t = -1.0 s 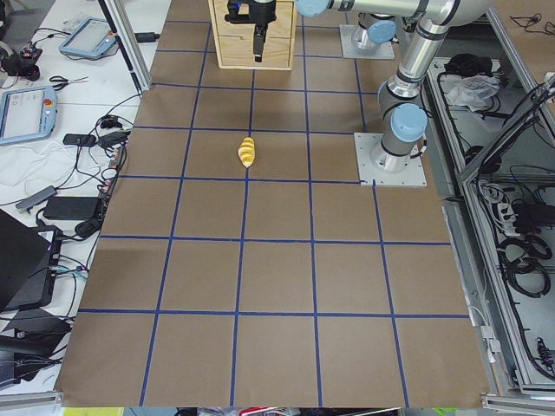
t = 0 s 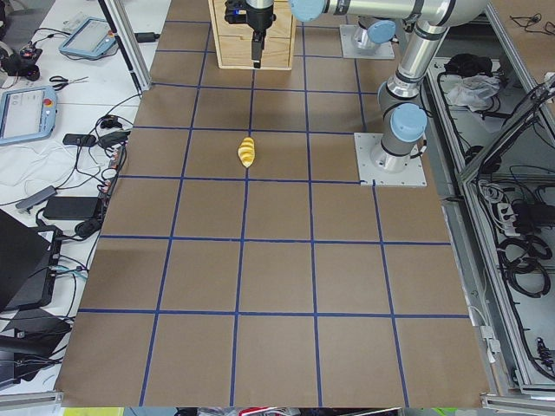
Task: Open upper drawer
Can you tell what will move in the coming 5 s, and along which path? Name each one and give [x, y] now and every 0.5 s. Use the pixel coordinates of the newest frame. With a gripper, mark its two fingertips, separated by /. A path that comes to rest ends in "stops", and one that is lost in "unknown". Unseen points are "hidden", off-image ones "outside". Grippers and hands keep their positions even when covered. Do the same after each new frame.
wooden drawer with black handle: [251, 4] [251, 4] [251, 4] [251, 4] [251, 4] [251, 4] [251, 4] [251, 6] [251, 10] [251, 14] [251, 19]
black robot gripper: [258, 68]/[256, 59] [248, 68]/[247, 60] [246, 61]/[245, 53] [249, 48]/[248, 41] [251, 38]/[250, 31] [250, 40]/[249, 33] [250, 42]/[249, 34] [249, 45]/[248, 38] [247, 50]/[246, 42] [245, 55]/[244, 48] [244, 61]/[242, 54]

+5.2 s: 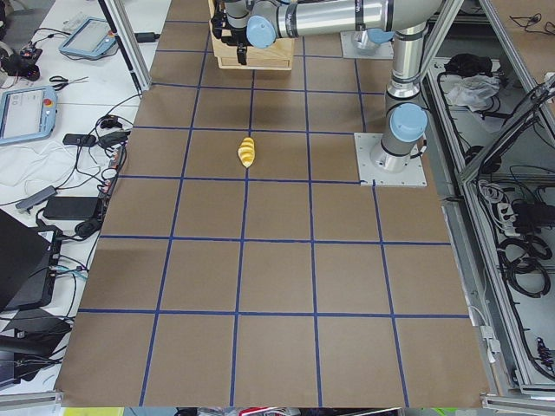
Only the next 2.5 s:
black robot gripper: [243, 64]/[241, 57] [243, 65]/[241, 58] [244, 66]/[241, 60] [248, 64]/[245, 56] [253, 60]/[251, 52] [258, 57]/[256, 49]

